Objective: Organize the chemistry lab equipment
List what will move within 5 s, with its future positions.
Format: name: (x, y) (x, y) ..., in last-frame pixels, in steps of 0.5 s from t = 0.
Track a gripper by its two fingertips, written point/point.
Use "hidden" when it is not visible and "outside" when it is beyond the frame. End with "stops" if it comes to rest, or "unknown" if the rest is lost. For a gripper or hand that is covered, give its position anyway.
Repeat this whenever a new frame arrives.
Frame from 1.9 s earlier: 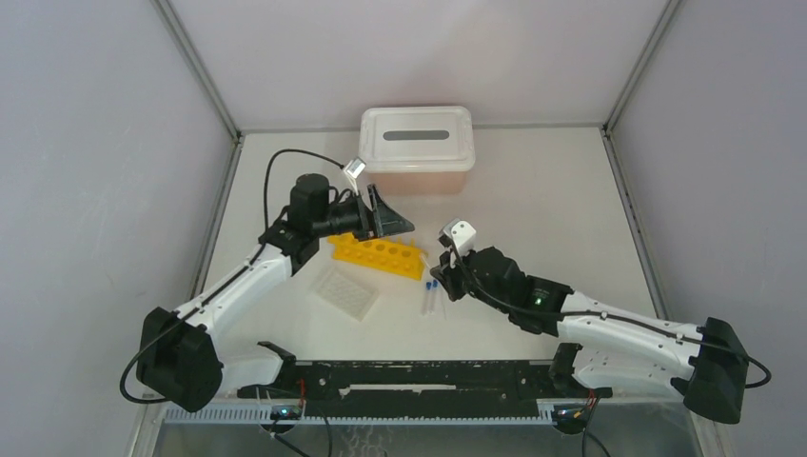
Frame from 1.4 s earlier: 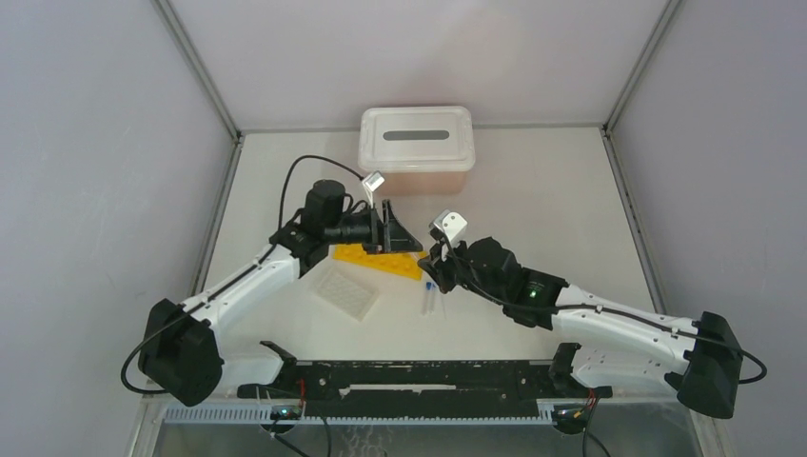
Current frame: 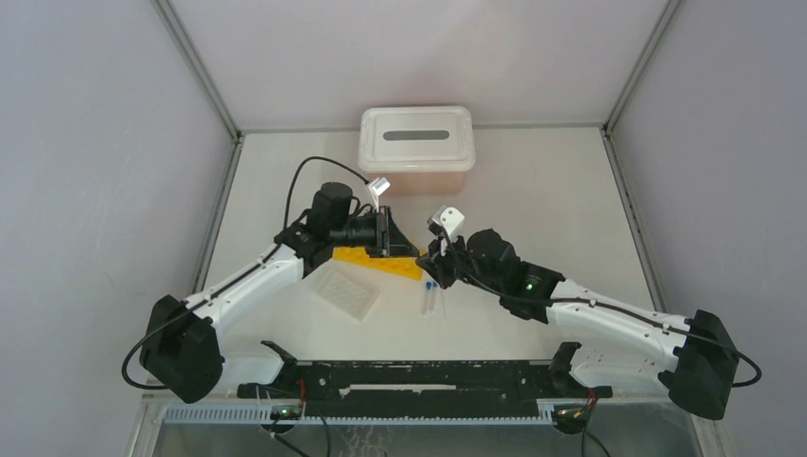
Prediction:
clear test tube: (414, 255) (409, 241) (360, 221) (350, 222) (355, 226) hidden hidden hidden hidden hidden hidden
robot's left gripper: (417, 253)/(418, 253) (402, 230)/(403, 230) (346, 206)/(347, 206) (341, 210)/(341, 210) (351, 215)/(352, 215) (356, 216)/(357, 216) (359, 219)/(359, 219) (366, 230)/(367, 230) (366, 233)/(367, 233) (358, 235)/(376, 236) (354, 225)/(378, 226)
robot's right gripper: (418, 259)/(418, 259) (416, 258)/(422, 252) (425, 253)/(432, 247) (426, 248)/(434, 242) (427, 247)/(435, 241) (428, 247)/(436, 242) (429, 246)/(437, 241) (428, 248)/(436, 242) (429, 249)/(436, 244) (428, 251)/(438, 243) (440, 271)/(452, 265)

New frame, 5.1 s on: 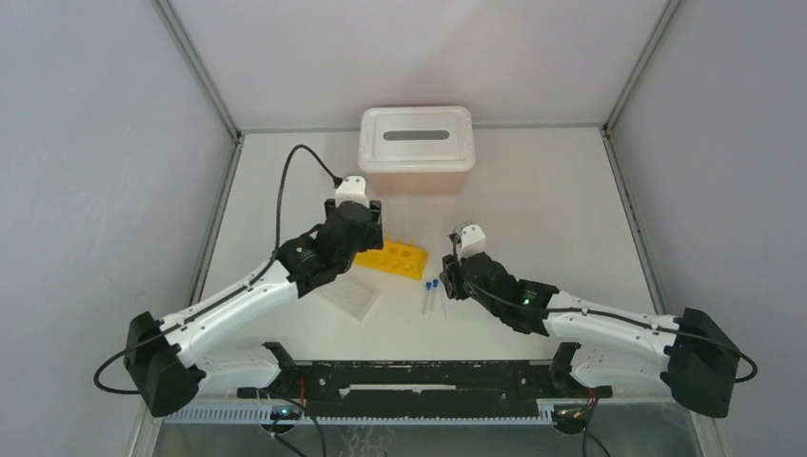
clear test tube: (443, 300) (443, 300) hidden hidden hidden (450, 274) (444, 272) (432, 268) (420, 264) stops
robot's left gripper: (354, 223)/(378, 224) (350, 218)/(376, 218) (350, 218)/(376, 218) (349, 218)/(375, 218) (347, 217)/(375, 217) (351, 221)/(381, 221) (374, 234)/(402, 234) (400, 242)/(422, 240) (411, 243)/(425, 242) (417, 242)/(422, 242) (419, 243)/(421, 243)
robot's right gripper: (441, 275)/(453, 270) (446, 300)/(458, 296) (438, 297)/(450, 293) (439, 292)/(446, 290) (441, 290)/(441, 290) (451, 282)/(451, 282) (445, 273)/(445, 273) (432, 278)/(432, 278) (428, 276)/(428, 276) stops

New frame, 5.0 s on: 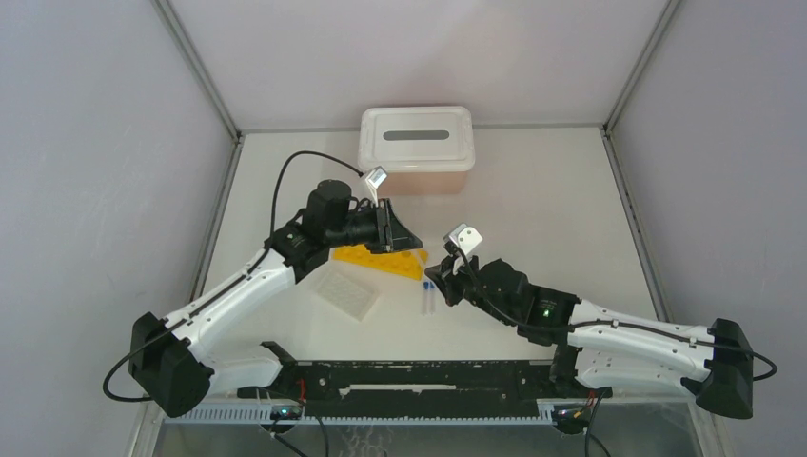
clear test tube: (420, 263) (397, 259) (373, 255) (345, 245) (337, 239) (337, 236) hidden hidden hidden hidden hidden
robot's left gripper: (419, 243)/(421, 243) (415, 240)/(415, 240) (371, 229)/(371, 229) (323, 217)/(323, 217) (326, 217)/(326, 217) (331, 210)/(331, 210) (333, 210)/(333, 210) (342, 215)/(342, 215) (348, 221)/(348, 221) (353, 224)/(353, 224) (351, 227)/(354, 227)
robot's right gripper: (426, 271)/(426, 271) (424, 273)/(429, 268) (425, 271)/(435, 263) (426, 269)/(436, 260) (427, 263)/(438, 254) stops

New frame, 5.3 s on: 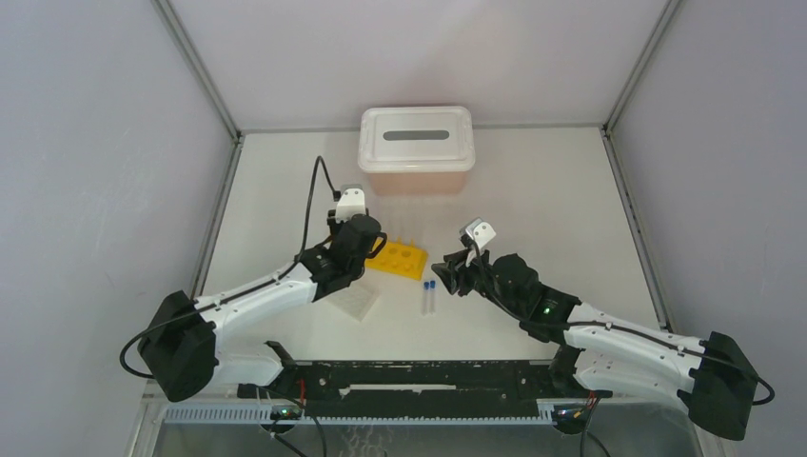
blue-capped tube: (432, 295) (432, 295) hidden hidden hidden hidden hidden hidden (419, 298) (414, 303) (412, 304)
robot's left gripper: (346, 228)/(359, 227) (330, 214)/(353, 211) (330, 212)/(356, 210) (332, 224)/(358, 222) (331, 230)/(357, 228) (329, 235)/(357, 233) (332, 241)/(361, 239) (350, 248)/(377, 249) (377, 273)/(397, 276) (391, 289)/(405, 290) (395, 293)/(407, 294)
robot's right gripper: (434, 265)/(443, 257) (435, 263)/(446, 256) (434, 292)/(448, 287) (431, 300)/(445, 296) (430, 297)/(442, 294) (433, 292)/(439, 291) (445, 295)/(447, 294) (434, 291)/(436, 290) (417, 300)/(419, 298) (411, 304)/(412, 302) (406, 307)/(407, 304)

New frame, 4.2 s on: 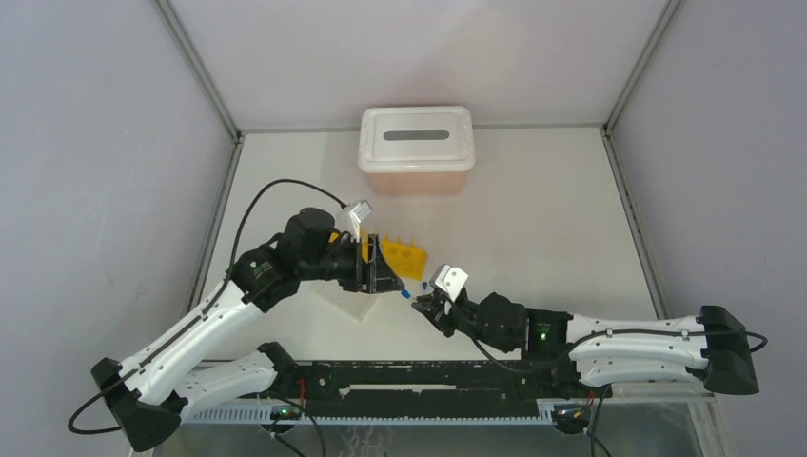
blue-capped tube: (415, 302) (413, 303) (411, 305) (409, 307) (407, 307) (405, 308) (399, 304) (382, 291) (367, 284) (358, 285) (357, 288)
robot's left gripper: (387, 283)/(403, 285) (394, 291)/(407, 293) (397, 293)/(407, 294) (398, 299)/(403, 299) (397, 300)/(402, 301) (397, 303)/(399, 303) (393, 300)/(395, 300) (378, 284)/(380, 284) (353, 271)/(356, 271) (347, 272)/(350, 272) (346, 276)/(349, 277)
robot's right gripper: (414, 303)/(415, 301) (407, 305)/(408, 303) (404, 306)/(405, 304) (403, 307)/(404, 305) (403, 307)/(404, 305) (402, 307)/(403, 305) (399, 310)/(405, 299) (401, 306)/(410, 291) (419, 283)/(430, 272) stops

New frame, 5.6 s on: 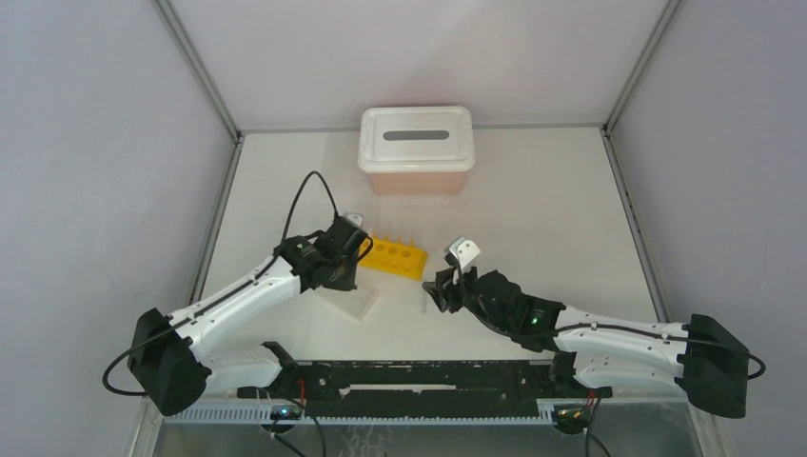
blue-capped tube: (425, 298) (425, 298) (425, 298) (425, 298) (425, 298) hidden hidden hidden (412, 298) (399, 301) (395, 307)
robot's left gripper: (345, 281)/(347, 282) (344, 284)/(347, 284) (345, 286)/(349, 286) (342, 286)/(353, 288) (338, 278)/(353, 279) (330, 262)/(346, 262) (327, 260)/(345, 260) (325, 260)/(345, 261) (326, 263)/(349, 264) (358, 283)/(376, 286) (373, 293)/(387, 295)
robot's right gripper: (424, 283)/(436, 274) (424, 284)/(435, 275) (424, 284)/(435, 274) (424, 285)/(435, 275) (428, 289)/(441, 281) (418, 294)/(432, 288) (423, 299)/(435, 296) (424, 303)/(424, 303) (414, 303)/(415, 303) (400, 303)/(400, 303) (395, 308)/(396, 308)

